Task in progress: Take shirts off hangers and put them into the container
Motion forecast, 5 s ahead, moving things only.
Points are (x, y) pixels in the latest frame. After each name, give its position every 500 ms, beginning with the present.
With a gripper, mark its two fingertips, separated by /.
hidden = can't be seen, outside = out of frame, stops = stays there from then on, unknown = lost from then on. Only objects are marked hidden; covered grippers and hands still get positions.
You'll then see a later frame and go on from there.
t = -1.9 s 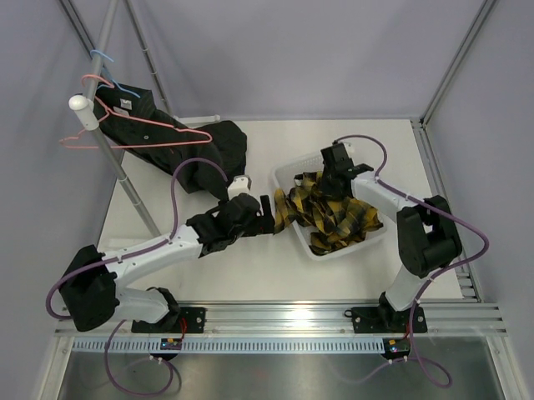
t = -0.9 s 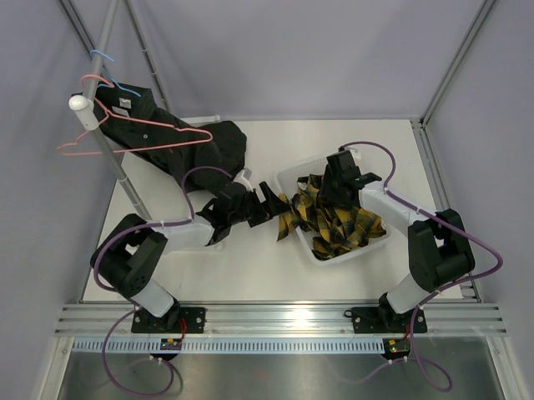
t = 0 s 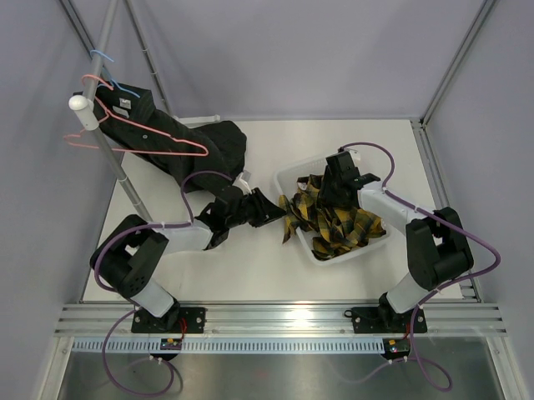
robot's left gripper: (281, 214)/(285, 211) (279, 217)/(287, 213) (286, 215)/(288, 214) (285, 215)/(288, 212) (262, 217)/(274, 209) (257, 220)/(271, 211) stops
robot's right gripper: (323, 196)/(336, 199) (323, 196)/(336, 199) (323, 196)/(336, 200) (322, 197)/(336, 201) (307, 194)/(335, 194) (303, 221)/(319, 218) (298, 230)/(312, 227) (299, 229)/(310, 226) (298, 226)/(305, 224) (297, 220)/(300, 219) (298, 211)/(298, 211)

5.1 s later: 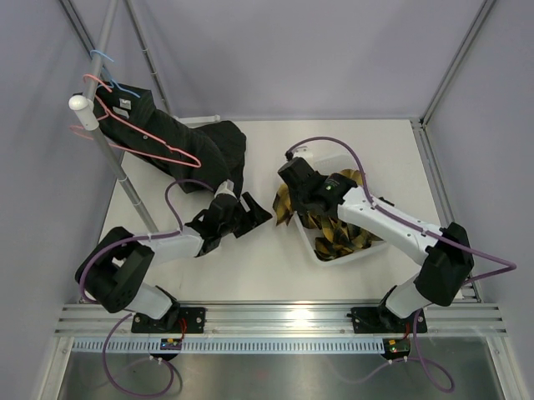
yellow plaid shirt: (332, 212) (341, 207) (341, 216) (342, 212) (365, 205) (379, 200) stops
white plastic basket: (337, 210) (337, 210) (338, 208) (340, 203) (365, 197) (379, 195) stops
robot's left gripper: (255, 224)/(270, 214) (252, 222)/(268, 213) (256, 222)/(272, 216) (256, 223)/(274, 219) (252, 226)/(271, 223) (252, 227)/(271, 224) (257, 231)/(278, 231) (244, 253)/(265, 251) (245, 257)/(268, 255) (245, 259)/(267, 257) (243, 261)/(265, 259)
robot's right gripper: (300, 202)/(300, 202) (342, 172)/(342, 172) (332, 218)/(335, 218) (335, 213)/(339, 213) (358, 206)/(363, 208) (368, 202)/(381, 207) (367, 161)/(399, 170) (252, 108)/(274, 94) (219, 115)/(235, 98) (191, 142)/(201, 121) (185, 140)/(191, 125)

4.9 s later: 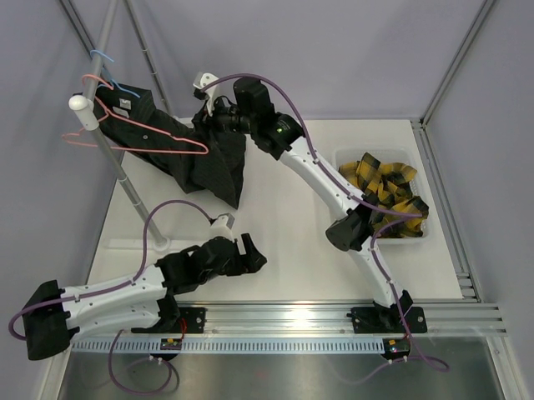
dark pinstriped shirt: (179, 143) (165, 146) (152, 149) (146, 152) (141, 166) (172, 166) (233, 155) (300, 162) (303, 208) (297, 222) (296, 229)
blue wire hanger: (134, 107) (124, 111) (114, 115) (107, 119) (100, 137) (152, 135) (232, 118) (295, 125) (288, 188) (274, 209) (269, 208)
pink wire hanger: (128, 132) (125, 134) (122, 135) (124, 138) (124, 143) (124, 139) (126, 135) (129, 137) stops
robot's left gripper: (243, 261)/(265, 259) (244, 263)/(265, 261) (245, 265)/(266, 263) (247, 265)/(268, 263) (253, 266)/(273, 264) (254, 268)/(274, 266) (275, 268)/(299, 276) (280, 218)/(309, 230) (257, 175)/(291, 185) (249, 170)/(281, 177) (265, 176)/(265, 176)
robot's right gripper: (185, 139)/(192, 123) (183, 133)/(183, 133) (178, 134)/(178, 134) (172, 126)/(172, 126) (168, 146)/(168, 146) (176, 149)/(176, 149) (276, 137)/(276, 137) (346, 172)/(346, 172) (337, 236)/(337, 236) (334, 247)/(334, 247) (330, 252)/(344, 231)

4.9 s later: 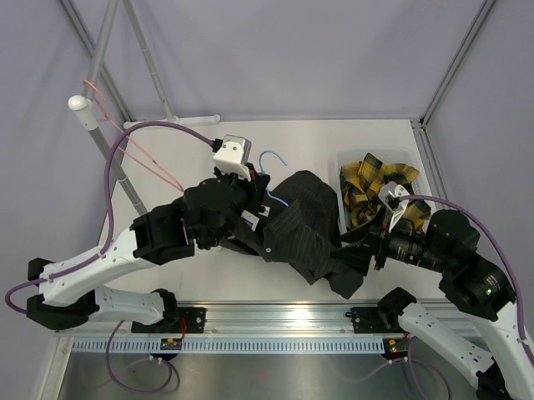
dark pinstriped shirt: (297, 229) (290, 227) (287, 225) (290, 223) (292, 223) (271, 223) (256, 224) (251, 234) (249, 238) stops
blue wire hanger: (270, 209) (261, 199) (258, 193) (257, 186) (261, 183) (257, 181) (268, 186) (266, 192) (265, 195) (265, 198) (276, 194)
robot's left gripper: (267, 175)/(267, 175) (255, 167)/(255, 167) (250, 158)/(251, 158) (234, 148)/(234, 148) (236, 144)/(236, 144) (235, 141)/(235, 141) (247, 147)/(247, 147) (247, 154)/(247, 154) (249, 159)/(250, 159) (250, 159)/(250, 159) (238, 157)/(261, 166)
robot's right gripper: (331, 252)/(340, 237) (331, 250)/(346, 229) (332, 243)/(332, 243) (353, 239)/(353, 239) (400, 231)/(400, 231) (320, 220)/(320, 220) (296, 227)/(296, 227) (339, 205)/(360, 206) (348, 223)/(361, 202) (339, 223)/(343, 216) (339, 225)/(339, 225)

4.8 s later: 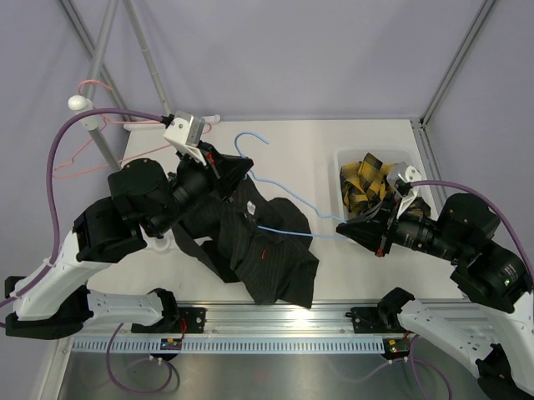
dark pinstriped shirt: (249, 238) (253, 245) (256, 252) (259, 255) (262, 258) (267, 260) (271, 261) (273, 262) (275, 264) (278, 267) (283, 267)
blue wire hanger: (264, 200) (295, 185) (315, 170) (251, 166) (187, 162) (150, 165) (128, 169) (110, 160) (105, 147) (131, 140) (113, 151)
robot's left gripper: (250, 160)/(251, 160) (205, 173)/(236, 184) (216, 227)/(246, 234) (228, 256)/(252, 259) (246, 271)/(246, 271) (256, 276)/(256, 276) (260, 275)/(260, 275) (262, 276)/(262, 276) (263, 278)/(263, 278) (266, 281)/(266, 281) (273, 270)/(273, 270)
robot's right gripper: (337, 225)/(337, 225) (362, 232)/(362, 232) (399, 231)/(399, 231) (328, 198)/(328, 198) (247, 178)/(247, 178) (216, 162)/(216, 162) (199, 175)/(199, 175) (179, 154)/(179, 154) (186, 154)/(186, 154) (208, 145)/(208, 145) (247, 168)/(268, 144)

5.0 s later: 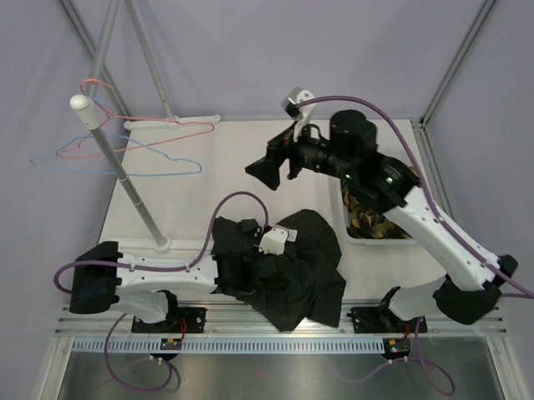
dark pinstriped shirt: (283, 267) (280, 256) (275, 246) (268, 242) (267, 244) (269, 245) (300, 197) (355, 128) (416, 79) (399, 140) (385, 193)
blue wire hanger: (113, 152) (120, 151) (121, 152) (120, 152) (126, 149) (122, 152) (118, 153) (118, 153) (124, 151) (122, 153) (120, 155)
robot's left gripper: (273, 270)/(273, 270) (288, 204)/(288, 204) (257, 223)/(257, 223) (266, 217)/(266, 217) (278, 221)/(278, 221) (285, 226)/(285, 226) (238, 214)/(259, 220) (257, 237)/(263, 238) (262, 244)/(268, 246) (257, 252)/(263, 255) (259, 259)/(265, 262)
robot's right gripper: (247, 167)/(268, 144) (324, 210)/(348, 194) (291, 240)/(309, 227) (267, 245)/(280, 226) (263, 259)/(269, 233) (258, 242)/(258, 241) (280, 227)/(281, 226) (371, 81)/(372, 81) (409, 45)/(410, 45) (395, 124)/(396, 124) (380, 184)/(381, 184)

